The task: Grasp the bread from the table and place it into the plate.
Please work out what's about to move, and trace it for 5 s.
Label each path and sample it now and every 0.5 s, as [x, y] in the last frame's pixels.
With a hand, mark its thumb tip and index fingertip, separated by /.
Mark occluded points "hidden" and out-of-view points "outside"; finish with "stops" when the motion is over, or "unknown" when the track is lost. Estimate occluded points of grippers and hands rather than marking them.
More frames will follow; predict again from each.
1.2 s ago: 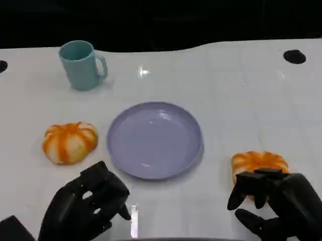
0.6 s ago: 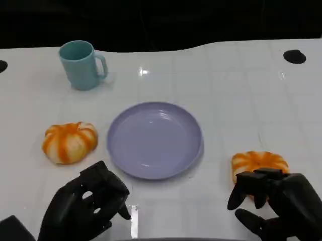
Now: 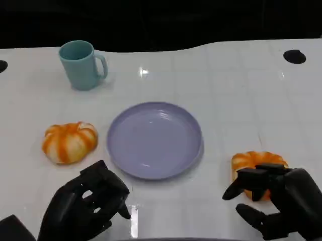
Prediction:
orange striped bread roll: [260, 175] [260, 175] [260, 175] [257, 174] [255, 173] [255, 172] [253, 162] [225, 140] [193, 125] [172, 124] [164, 129]
left robot hand: [129, 217]/[124, 196] [127, 217]/[122, 196] [128, 217]/[123, 196] [129, 217]/[124, 196] [130, 217]/[125, 196] [131, 217]/[126, 196] [132, 219]/[127, 198] [133, 220]/[128, 199] [134, 220]/[129, 199] [135, 221]/[130, 200] [136, 222]/[131, 201]
right robot hand: [238, 207]/[225, 198] [255, 200]/[231, 161] [267, 213]/[241, 150] [262, 206]/[239, 154] [257, 199]/[238, 159] [254, 192]/[239, 162] [254, 183]/[239, 156] [227, 162]/[212, 133] [196, 147]/[181, 119] [174, 143]/[157, 113] [173, 148]/[155, 114]

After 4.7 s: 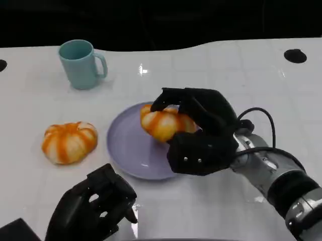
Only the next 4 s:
orange striped bread roll: [168, 124] [161, 133] [154, 142] [147, 151] stops
right robot hand: [169, 141]/[151, 110] [176, 153]/[157, 116] [183, 165]/[162, 122] [190, 177]/[168, 129] [219, 184]/[203, 171] [237, 197]/[226, 201] [244, 207]/[234, 211] [246, 208]/[236, 209] [246, 206]/[236, 207]

